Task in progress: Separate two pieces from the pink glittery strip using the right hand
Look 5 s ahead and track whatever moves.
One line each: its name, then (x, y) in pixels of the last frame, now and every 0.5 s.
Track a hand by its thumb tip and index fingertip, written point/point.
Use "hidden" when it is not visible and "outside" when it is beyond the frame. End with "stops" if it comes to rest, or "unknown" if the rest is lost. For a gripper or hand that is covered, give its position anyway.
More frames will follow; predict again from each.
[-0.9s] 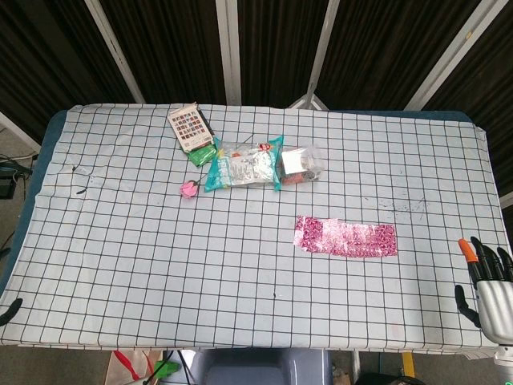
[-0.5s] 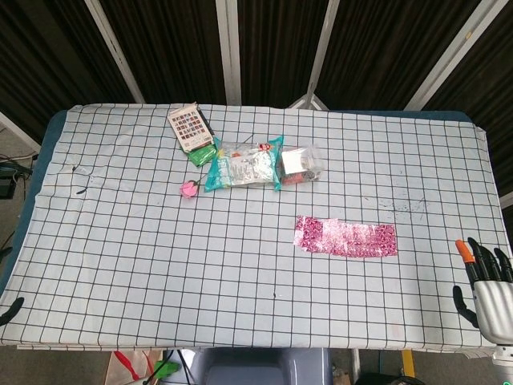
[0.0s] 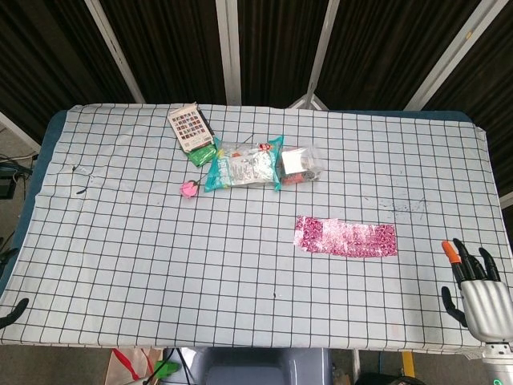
pink glittery card: (305, 232) (305, 232) (305, 232) (305, 232) (305, 231) (304, 230) (290, 231) (272, 235) (267, 238) stops
left robot hand: (26, 300)/(18, 250) (26, 299)/(17, 249) (25, 298)/(15, 248) (24, 296)/(14, 246) (22, 296)/(12, 246) (22, 296)/(12, 246) (20, 297)/(9, 247) (17, 297)/(5, 248) (17, 297)/(5, 248) (19, 297)/(8, 247) (22, 296)/(11, 246)
right robot hand: (445, 288)/(445, 242) (403, 278)/(394, 234) (359, 263)/(342, 235) (329, 261)/(312, 237) (320, 258)/(305, 236) (319, 256)/(305, 235) (305, 258)/(291, 236) (286, 262)/(271, 240) (297, 254)/(283, 231) (327, 259)/(313, 233) (329, 262)/(313, 238)

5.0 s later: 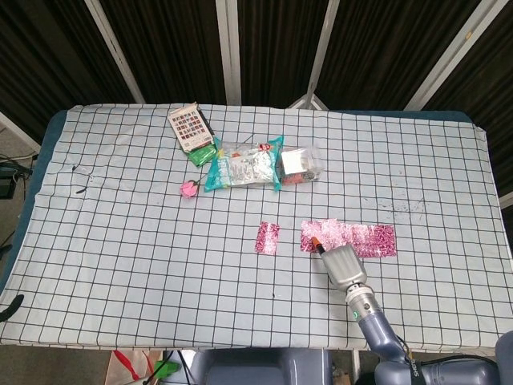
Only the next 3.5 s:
pink glittery card: (312, 237) (310, 237) (307, 252) (310, 273) (312, 281) stops
right robot hand: (329, 262)/(313, 238) (325, 264)/(311, 240) (324, 278)/(308, 256) (329, 299)/(310, 277) (329, 302)/(308, 279) (328, 280)/(311, 245) (420, 269)/(422, 225) (460, 286)/(466, 239)

